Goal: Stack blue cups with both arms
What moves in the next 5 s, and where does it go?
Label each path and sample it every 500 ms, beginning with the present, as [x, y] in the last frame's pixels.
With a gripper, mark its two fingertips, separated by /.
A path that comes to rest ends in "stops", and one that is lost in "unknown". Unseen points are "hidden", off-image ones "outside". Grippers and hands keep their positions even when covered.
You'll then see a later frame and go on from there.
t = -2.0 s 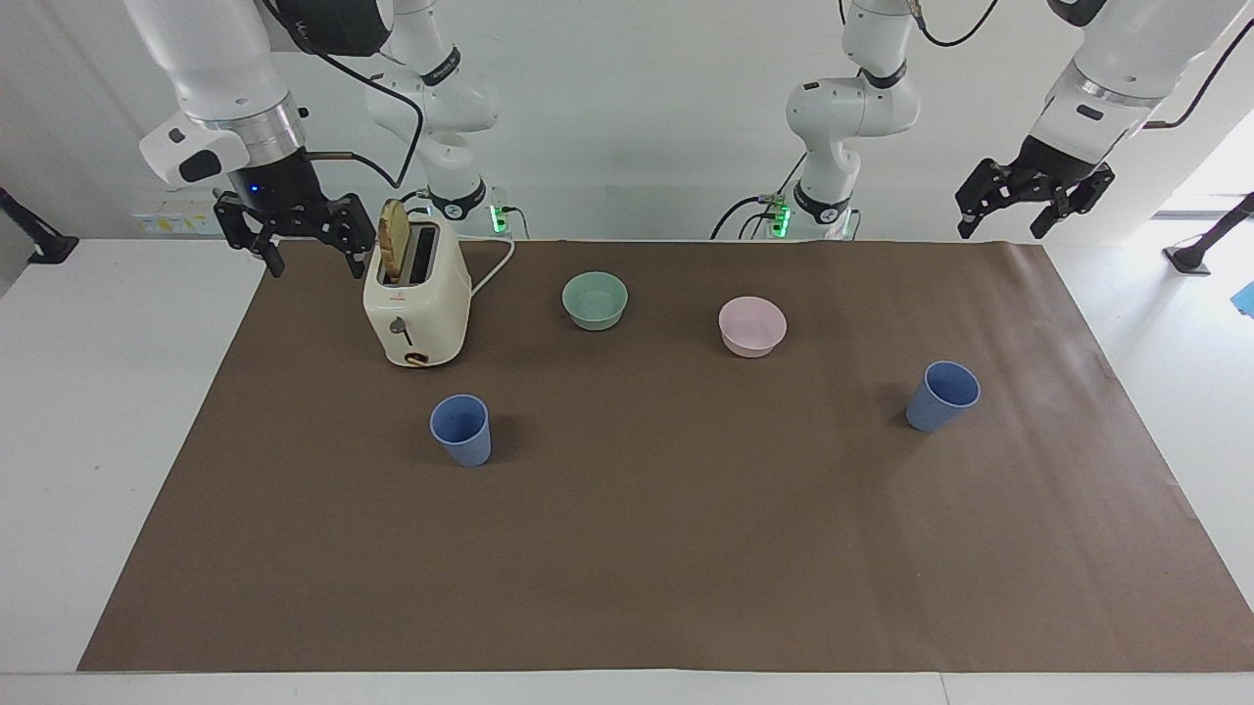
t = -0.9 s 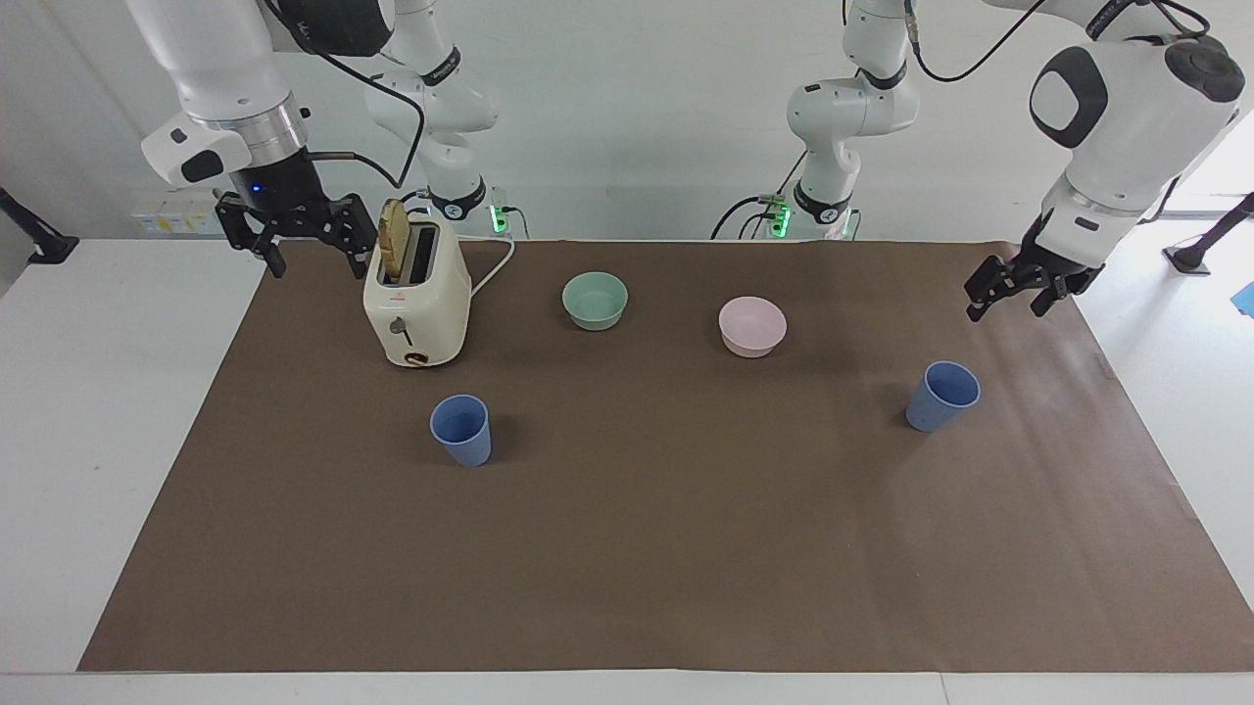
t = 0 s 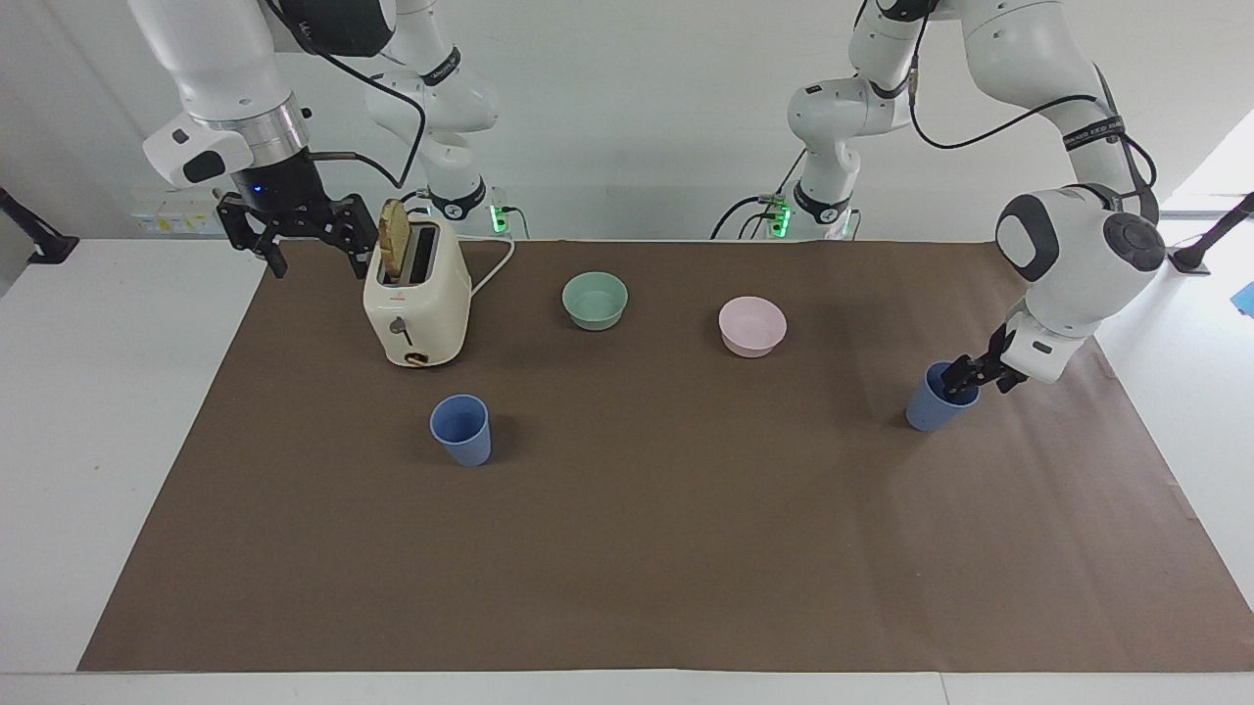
blue cup: [943, 396] [941, 398] [952, 407] [878, 401] [743, 389] [694, 409] [677, 408] stops
robot's left gripper: [952, 397]/[1002, 389] [954, 405]/[978, 401] [977, 408]/[979, 408] [903, 399]/[905, 398] [760, 388]/[763, 388] [717, 410]/[719, 409] [698, 408]/[700, 408] [694, 410]/[696, 410] [679, 411]/[717, 406] [732, 393]/[787, 381] [821, 354]/[880, 344]
robot's right gripper: [284, 272]/[358, 274] [284, 272]/[359, 274] [284, 272]/[359, 274] [284, 272]/[359, 274] [284, 272]/[359, 274] [285, 272]/[360, 274] [285, 272]/[360, 274] [285, 272]/[360, 274] [285, 272]/[360, 274] [287, 272]/[361, 274] [301, 299]/[375, 298]

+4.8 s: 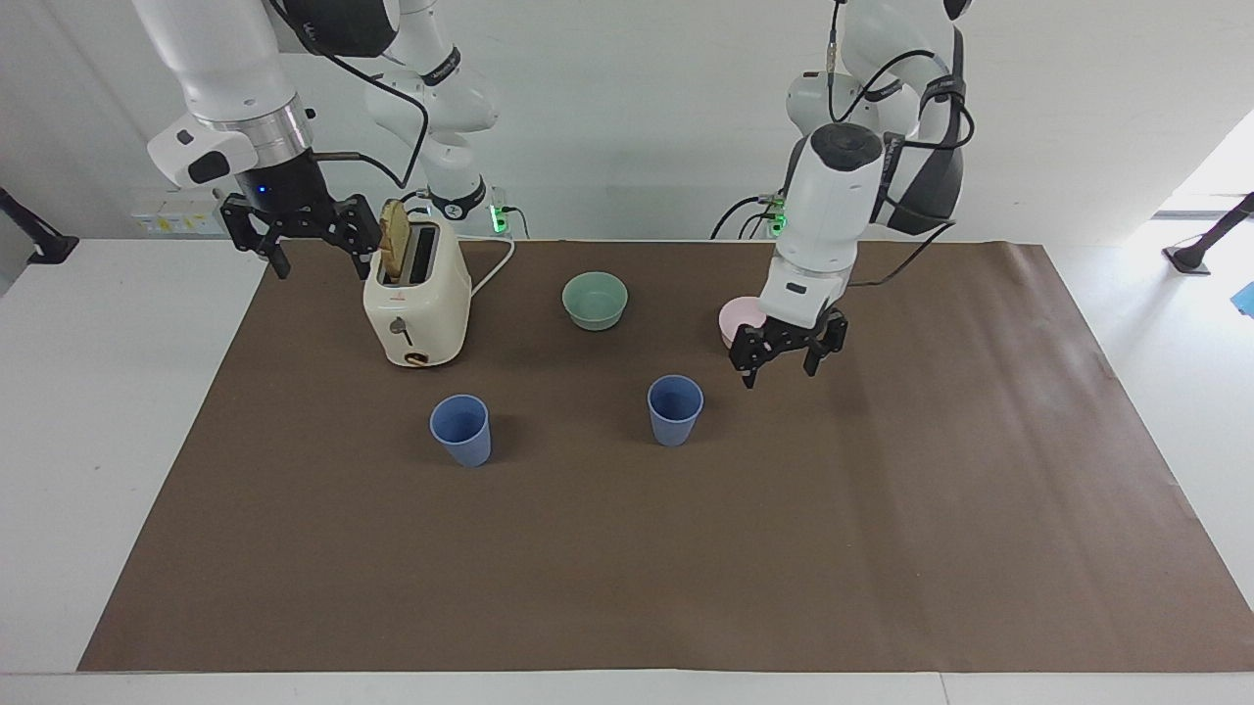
blue cup: [460, 429] [460, 429] [460, 429] [460, 429] [460, 429] [461, 429] [483, 424] [564, 395] [630, 371] [666, 356] [678, 361]
robot's left gripper: [797, 363]/[855, 352] [871, 341]/[933, 334] [943, 296]/[1008, 297] [964, 244]/[1033, 246] [968, 217]/[1039, 220] [963, 216]/[1033, 219] stops
robot's right gripper: [294, 287]/[368, 286] [317, 327]/[387, 325] [377, 389]/[442, 384] [393, 421]/[453, 416] [400, 430]/[458, 425] [427, 433]/[450, 431] [442, 431]/[445, 431] [503, 400]/[506, 400] [613, 360]/[616, 360] [647, 346]/[650, 345] [649, 361]/[652, 361]

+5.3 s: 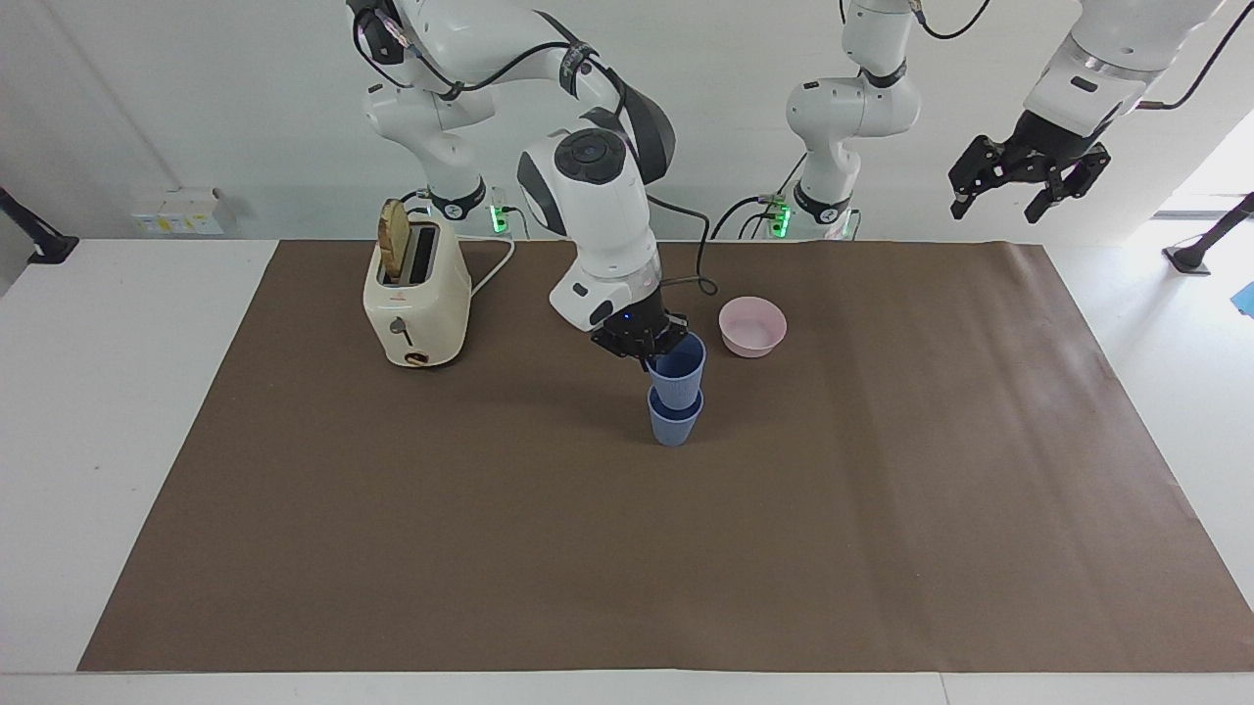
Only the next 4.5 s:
blue cup: [676, 370] [674, 378] [674, 392] stops
robot's right gripper: [646, 368]/[649, 368] [644, 376]/[647, 375] [645, 390]/[648, 390] [632, 392]/[661, 391] [598, 398]/[658, 398] [502, 384]/[568, 386] [372, 317]/[446, 317] [313, 287]/[388, 284] stops

